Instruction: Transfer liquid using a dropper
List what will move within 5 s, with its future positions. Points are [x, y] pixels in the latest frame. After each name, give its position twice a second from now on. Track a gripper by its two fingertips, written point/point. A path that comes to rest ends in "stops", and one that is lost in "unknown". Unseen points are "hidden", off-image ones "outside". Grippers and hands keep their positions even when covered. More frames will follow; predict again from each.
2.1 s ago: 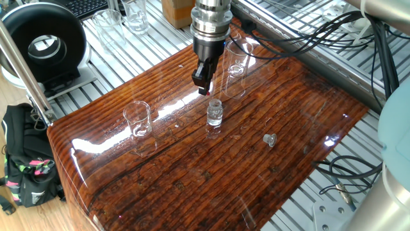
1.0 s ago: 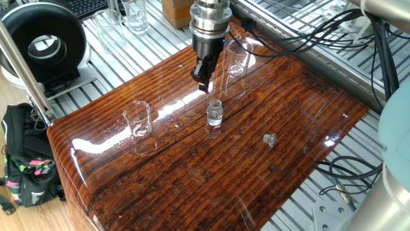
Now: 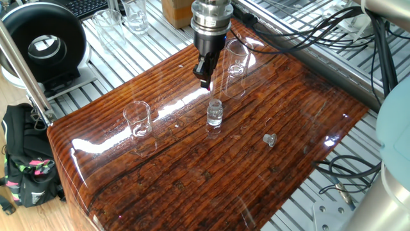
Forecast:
gripper: [202, 89]/[206, 84] [203, 90]/[207, 84] [201, 92]/[206, 85] [202, 94]/[207, 86] [206, 94]/[211, 86] [207, 91]/[212, 83] [209, 85]/[214, 77] [196, 75]/[201, 65] [183, 80]/[185, 66] [184, 106]/[182, 90] [200, 114]/[191, 100]

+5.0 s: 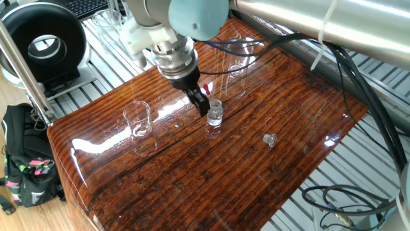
gripper: [203, 113]/[193, 100] [195, 114]/[185, 101] [186, 119]/[174, 104] [175, 131]/[163, 115] [186, 134]/[175, 119] [197, 123]/[185, 112] [209, 111]/[196, 102] [213, 107]/[201, 100] [213, 106]/[202, 99] [214, 103]/[203, 96] [214, 102]/[205, 97]

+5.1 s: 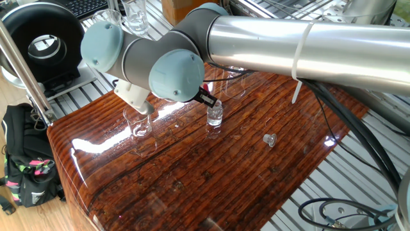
glass dropper with red bulb: [211, 101] [211, 101] [211, 101] [211, 101] [211, 101] [211, 102] [211, 103] [212, 102] [213, 98] [213, 95] [214, 81]
gripper: [214, 102]/[205, 97] [214, 103]/[205, 98] [213, 104]/[205, 99] [213, 104]/[207, 100] [214, 104]/[208, 101] [212, 102]/[211, 102] [212, 102]/[212, 101] [212, 97]/[212, 97] [212, 92]/[211, 91] [211, 89]/[210, 88] [212, 83]/[211, 82]

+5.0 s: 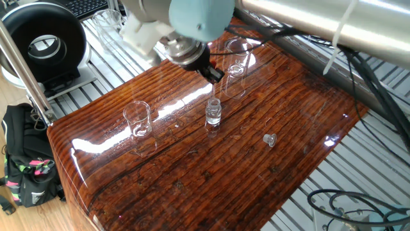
glass dropper with red bulb: [214, 81] [217, 76] [203, 85] [188, 93] [177, 98] [167, 99] [157, 101] [152, 101] [148, 100] stops
gripper: [212, 81]/[211, 81] [215, 76]/[215, 76] [206, 86]/[205, 86] [187, 96]/[187, 95] [170, 104]/[170, 103] [161, 105]/[161, 105] [153, 100]/[154, 100] [153, 97]/[153, 97] [149, 98]/[150, 97] [146, 98]/[147, 98] [148, 104]/[148, 104]

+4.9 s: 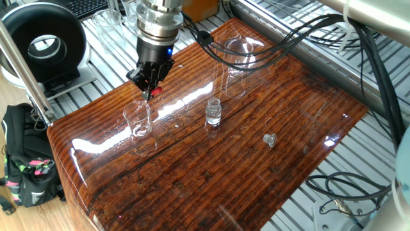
glass dropper with red bulb: [146, 99] [146, 99] [142, 104] [142, 104] [142, 104] [136, 107] [139, 108] stops
gripper: [147, 97]/[148, 97] [147, 102]/[148, 102] [145, 104]/[146, 104] [141, 105]/[142, 104] [140, 105]/[140, 105] [138, 107]/[139, 107] [140, 108]/[141, 107] [142, 107]/[143, 107] [143, 109]/[143, 108] stops

